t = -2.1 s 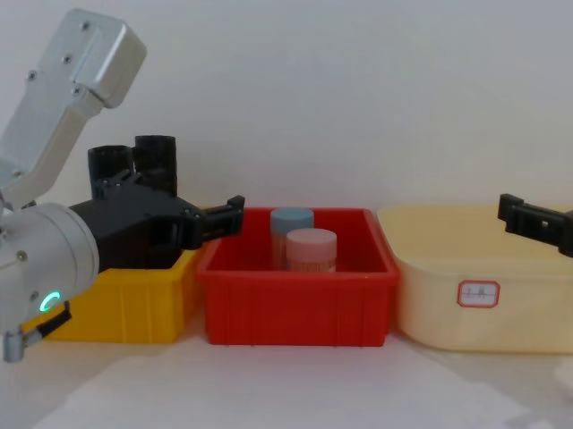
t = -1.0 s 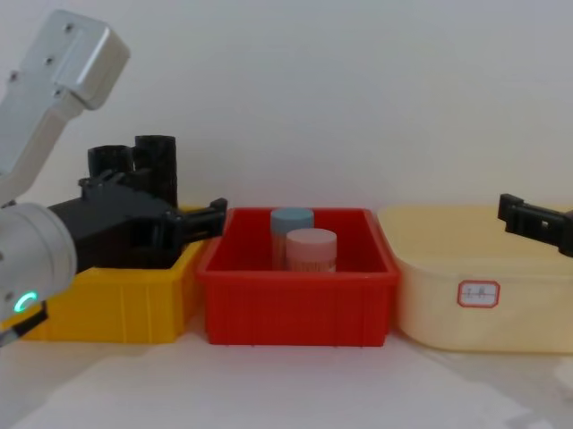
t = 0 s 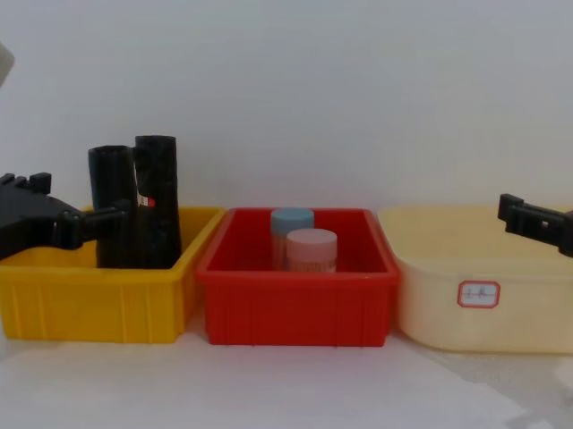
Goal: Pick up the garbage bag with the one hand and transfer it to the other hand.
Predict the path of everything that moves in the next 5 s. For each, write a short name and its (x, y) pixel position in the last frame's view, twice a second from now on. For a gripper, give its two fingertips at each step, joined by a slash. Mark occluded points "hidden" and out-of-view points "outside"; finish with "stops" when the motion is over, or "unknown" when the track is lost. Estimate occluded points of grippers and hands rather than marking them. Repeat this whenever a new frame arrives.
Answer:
black garbage bag roll: (118, 227) (118, 227) (118, 227) (118, 227) (120, 226) (150, 178) (179, 130) (209, 81) (290, 80) (363, 82) (400, 83)
robot's left gripper: (53, 180)/(127, 207) (63, 172)/(133, 198) (79, 165)/(146, 189) (91, 157)/(152, 178) (110, 158)/(144, 168) (115, 128)/(143, 136) (140, 40)/(166, 49) outside outside outside outside
robot's right gripper: (496, 204)/outside (496, 204)/outside (496, 204)/outside (496, 204)/outside (496, 204)/outside (496, 204)/outside (496, 204)/outside (496, 202)/outside (480, 181)/(561, 166) (470, 175)/(550, 159) (454, 176)/(532, 160)

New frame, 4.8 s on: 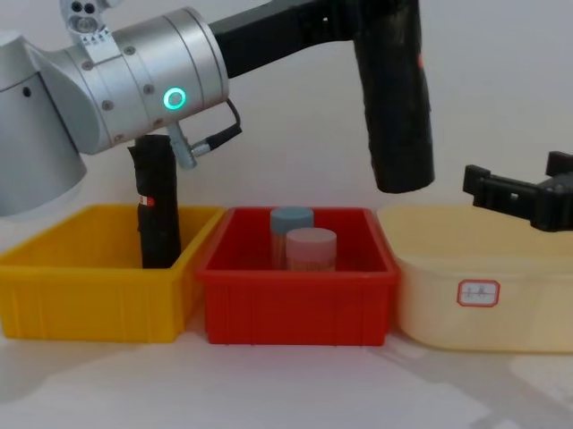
black garbage bag roll: (394, 83) (408, 83) (414, 83) (416, 83) (417, 82) (419, 81) (440, 107) (476, 119) (515, 120) (539, 171) (560, 235)
robot's right gripper: (462, 175)/(541, 159) (440, 171)/(516, 155) (407, 157)/(480, 139) (382, 150)/(455, 134) (373, 144)/(433, 131) (383, 141)/(428, 132) (390, 137)/(435, 128) (409, 134)/(454, 125) (456, 131)/(500, 125) (507, 134)/(553, 130) (547, 130)/outside

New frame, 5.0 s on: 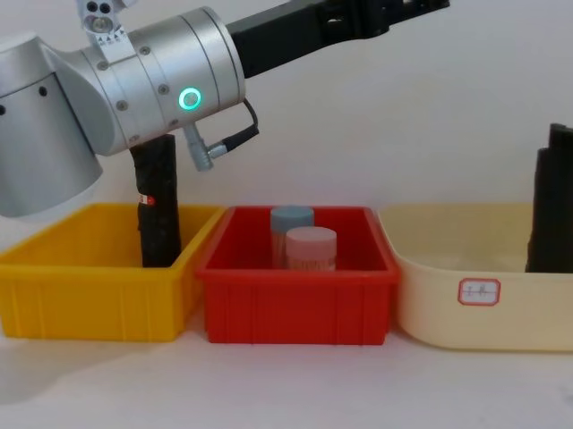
pink-lidded toothpick jar: (311, 273) (311, 273) (311, 273) (311, 273) (311, 273) (311, 273) (311, 273) (311, 273) (311, 273) (310, 273) (314, 244)
robot's left gripper: outside outside outside outside outside outside outside/(264, 7) outside/(248, 9) outside/(244, 10) stops
robot's right gripper: (547, 130)/outside (559, 87)/outside (523, 67)/outside (441, 107)/(510, 98) (357, 151)/(422, 140) (305, 180)/(368, 166) (282, 199)/(344, 182) (278, 219)/(335, 197) (276, 236)/(330, 211) (275, 251)/(325, 224) (283, 244)/(319, 224)

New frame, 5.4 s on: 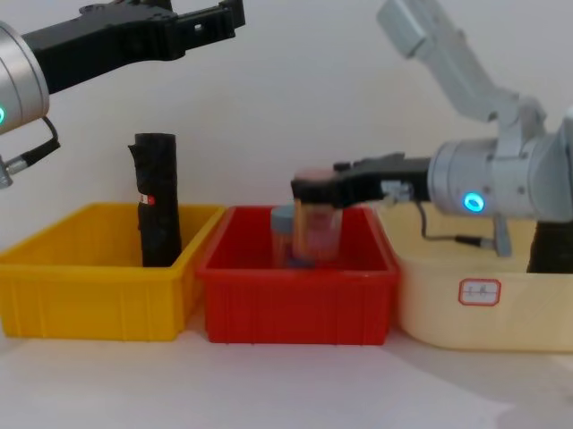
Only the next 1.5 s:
pink-lidded toothpick jar: (318, 216) (362, 185) (406, 155) (446, 196)
robot's right gripper: (289, 189)/(326, 173) (344, 86)/(384, 73) (380, 127)/(420, 112) (417, 176)/(457, 161)

